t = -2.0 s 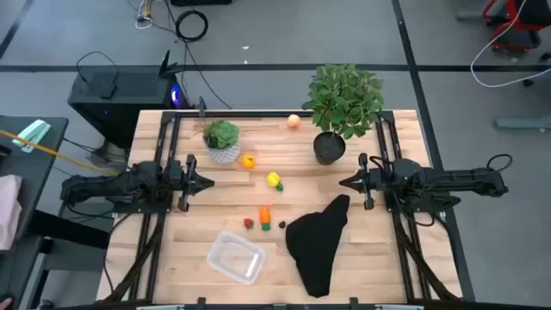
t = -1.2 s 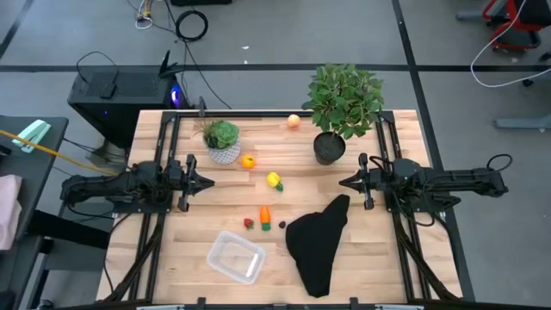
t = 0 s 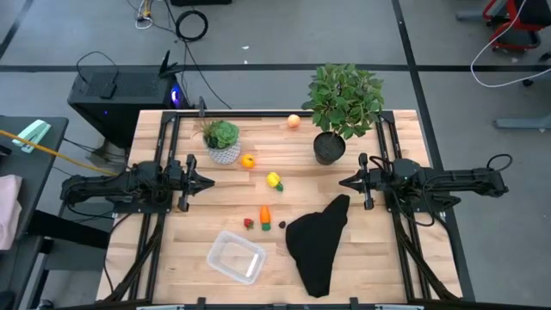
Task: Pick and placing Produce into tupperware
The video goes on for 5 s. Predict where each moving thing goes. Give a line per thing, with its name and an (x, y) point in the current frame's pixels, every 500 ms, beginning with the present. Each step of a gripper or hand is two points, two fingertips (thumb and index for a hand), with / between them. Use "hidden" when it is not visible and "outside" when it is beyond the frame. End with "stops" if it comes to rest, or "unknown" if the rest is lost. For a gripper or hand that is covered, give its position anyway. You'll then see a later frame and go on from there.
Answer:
robot's left gripper: (215, 182)/(214, 185) (215, 183)/(214, 184) (215, 183)/(214, 184) (215, 182)/(214, 184) (207, 175)/(207, 176) (196, 175)/(195, 176) (222, 183)/(222, 184) (237, 177)/(237, 178) (248, 192)/(247, 193) (255, 140)/(258, 147) (271, 101)/(275, 109)
robot's right gripper: (339, 183)/(339, 182) (339, 183)/(339, 182) (339, 183)/(339, 182) (339, 184)/(339, 183) (344, 174)/(343, 173) (358, 169)/(357, 169) (378, 157)/(377, 156) (375, 145)/(374, 144) (382, 144)/(381, 143) stops

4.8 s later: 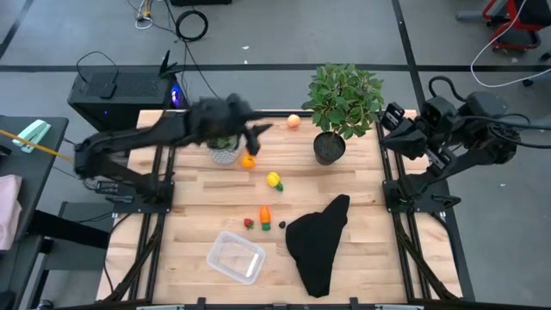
human hand: outside outside (262, 303)/(253, 294) (268, 289)/(259, 276) (271, 277)/(260, 263) (276, 276)/(265, 262) (281, 278)/(270, 264) (283, 277)/(273, 265) (282, 274)/(272, 262) (285, 275)/(275, 263) (286, 279)/(276, 268)
robot's left gripper: (267, 109)/(272, 118) (276, 108)/(280, 116) (283, 114)/(286, 129) (289, 100)/(293, 117) (282, 93)/(287, 108) (283, 95)/(288, 110) (293, 89)/(300, 100) (297, 95)/(302, 110) (291, 107)/(295, 122) (293, 108)/(297, 123) (297, 115)/(300, 130)
robot's right gripper: (381, 144)/(379, 143) (383, 146)/(381, 144) (379, 145)/(378, 144) (375, 145)/(374, 144) (372, 146)/(371, 144) (371, 145)/(370, 144) (368, 148)/(367, 147) stops

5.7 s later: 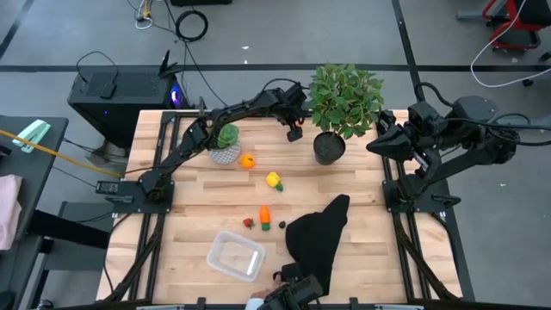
human hand: (288, 284)/(278, 275) (288, 285)/(278, 276) (288, 286)/(279, 276) (285, 277)/(275, 265) (283, 277)/(272, 266) (285, 282)/(271, 270) (288, 288)/(272, 274) (295, 296)/(275, 277) (300, 299)/(279, 282) stops
robot's left gripper: (296, 118)/(300, 133) (295, 120)/(299, 135) (296, 120)/(299, 135) (292, 103)/(297, 118) (292, 108)/(298, 122) (291, 109)/(300, 119) (286, 111)/(298, 119) (287, 112)/(299, 119) (289, 117)/(302, 122) stops

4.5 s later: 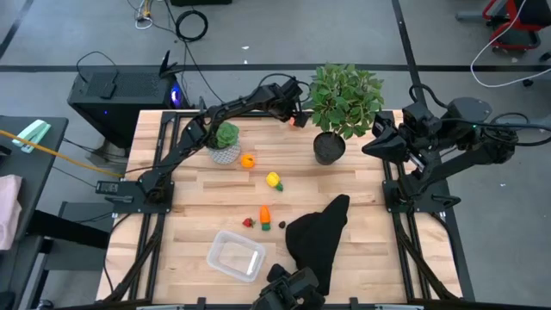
robot's left gripper: (290, 118)/(302, 123) (290, 118)/(302, 120) (291, 119)/(303, 119) (294, 117)/(306, 117) (297, 121)/(306, 120) (302, 119)/(303, 119) (301, 104)/(301, 104) (302, 25)/(302, 25) (231, 4)/(231, 4) (241, 61)/(241, 61) (196, 112)/(196, 112)
robot's right gripper: (363, 151)/(362, 150) (363, 151)/(362, 150) (360, 151)/(359, 150) (360, 151)/(359, 150) (360, 152)/(359, 150) (360, 152)/(359, 150) (361, 151)/(360, 150) (361, 148)/(360, 146) (357, 146)/(356, 144) (357, 145)/(356, 144) (346, 143)/(346, 142)

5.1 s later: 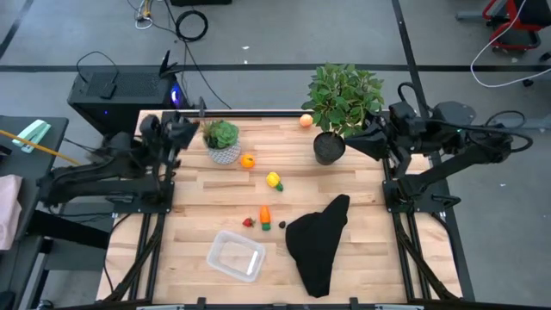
robot's left gripper: (199, 125)/(199, 125) (204, 161)/(204, 161) (215, 183)/(215, 183) (236, 190)/(236, 192) (243, 182)/(243, 192) (246, 193)/(250, 201) (250, 201)/(251, 215) (255, 206)/(256, 223) (254, 213)/(256, 228) (256, 217)/(257, 230) (256, 220)/(257, 227)
robot's right gripper: (344, 141)/(343, 140) (338, 137)/(337, 136) (339, 132)/(338, 130) (339, 132)/(338, 131) (339, 135)/(338, 134) (344, 156)/(343, 154) (347, 162)/(346, 161) stops

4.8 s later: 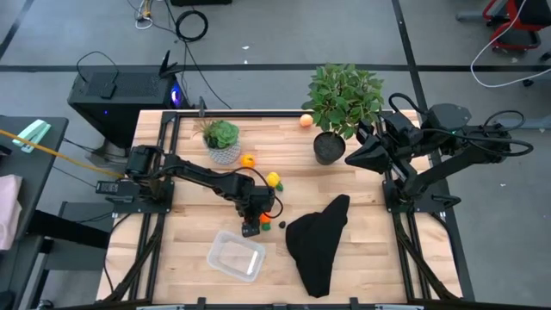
robot's left gripper: (256, 219)/(257, 228) (257, 221)/(257, 226) (257, 220)/(257, 221) (258, 215)/(258, 215) (265, 230)/(265, 231) (261, 248)/(261, 248) (261, 248)/(261, 249) (260, 247)/(261, 252) (279, 214)/(282, 225) (280, 213)/(281, 228) (285, 216)/(285, 232)

